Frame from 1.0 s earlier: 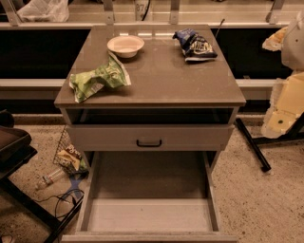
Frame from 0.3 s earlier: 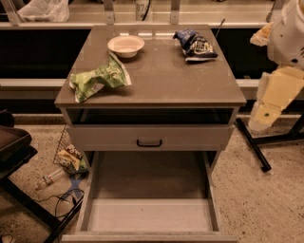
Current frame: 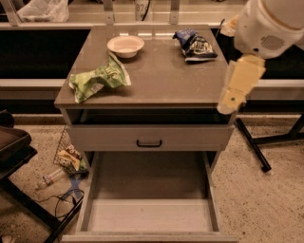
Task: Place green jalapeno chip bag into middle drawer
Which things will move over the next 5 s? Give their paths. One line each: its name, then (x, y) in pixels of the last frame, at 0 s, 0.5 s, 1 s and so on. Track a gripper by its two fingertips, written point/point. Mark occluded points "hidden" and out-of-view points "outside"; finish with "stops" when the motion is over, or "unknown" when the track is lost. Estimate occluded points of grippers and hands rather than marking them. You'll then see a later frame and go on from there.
green jalapeno chip bag: (100, 79) (100, 79) (100, 79) (100, 79) (100, 79) (100, 79) (100, 80) (97, 82) (96, 78) (100, 75) (109, 63)
robot gripper: (224, 111)/(221, 31) (175, 92)/(175, 23) (157, 89)/(157, 22) (131, 88)/(129, 28) (116, 90)/(113, 37) (107, 95)/(102, 48) (101, 98)/(96, 61) (98, 92)/(95, 73) (97, 83)/(95, 75) (100, 80)/(98, 71) (107, 70)/(105, 58)

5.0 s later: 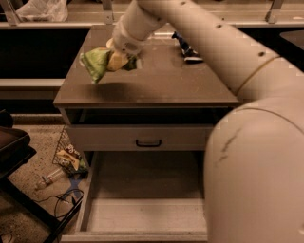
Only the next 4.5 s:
green jalapeno chip bag: (109, 63) (130, 68) (148, 91) (164, 122) (180, 154) (170, 166) (160, 178) (154, 187) (153, 188) (149, 202)
robot gripper: (107, 70)/(105, 58) (129, 75)/(129, 61) (147, 98)/(147, 82) (163, 129)/(163, 113) (178, 160)/(179, 143) (168, 172)/(169, 158) (159, 185)/(159, 173) (152, 193)/(153, 183) (151, 194)/(152, 184) (148, 199)/(152, 183)

